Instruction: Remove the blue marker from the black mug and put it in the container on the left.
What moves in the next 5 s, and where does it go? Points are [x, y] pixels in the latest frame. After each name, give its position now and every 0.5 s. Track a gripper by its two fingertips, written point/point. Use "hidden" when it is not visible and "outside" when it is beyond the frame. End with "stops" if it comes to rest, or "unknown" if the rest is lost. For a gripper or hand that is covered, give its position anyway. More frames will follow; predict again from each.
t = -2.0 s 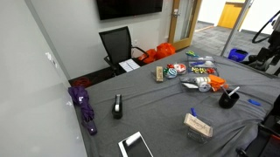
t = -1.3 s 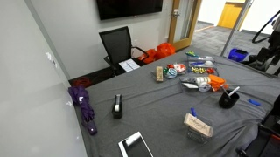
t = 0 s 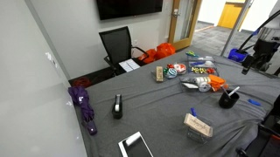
gripper: [256, 69]/[245, 73] [245, 75]/[234, 79] [237, 78]/[225, 82] [235, 79]/[224, 83] [236, 77]/[224, 83] [235, 79]/[223, 86] [233, 83]/[221, 91] [231, 82]/[220, 90] [231, 83]/[221, 91] [228, 85]/[224, 89] [226, 87]/[226, 87]

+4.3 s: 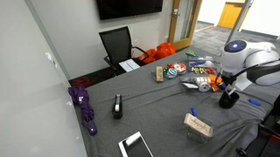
white marker: [231, 93] [230, 93] [230, 93] [230, 93] [230, 93] [230, 93] [231, 93] [232, 93] [235, 94] [237, 96] [237, 98]
gripper: [229, 84]/[223, 89] [227, 86]/[226, 87] [228, 85]/[225, 88] [231, 81]/[221, 88] [229, 79]/[218, 87] [227, 81]/[216, 88] [225, 83]/[218, 87] [222, 84]/[220, 86] [222, 85]/[220, 86] [222, 84]/[220, 85] [223, 81]/[221, 82]

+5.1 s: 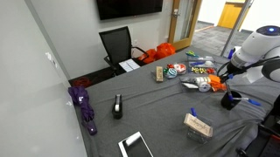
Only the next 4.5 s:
gray marker with blue cap: [229, 91] [228, 89] [228, 89] [228, 98] [223, 106] [212, 108] [204, 107] [202, 110] [200, 115] [199, 118]
gripper: [223, 81]/[221, 82] [223, 78]/[221, 79] [223, 76]/[221, 77] [223, 85]/[221, 86] [218, 94]/[215, 94] [210, 97]/[207, 97] [201, 95]/[199, 95] [200, 96]/[197, 96] [202, 101]/[198, 101] [207, 101]/[195, 101]

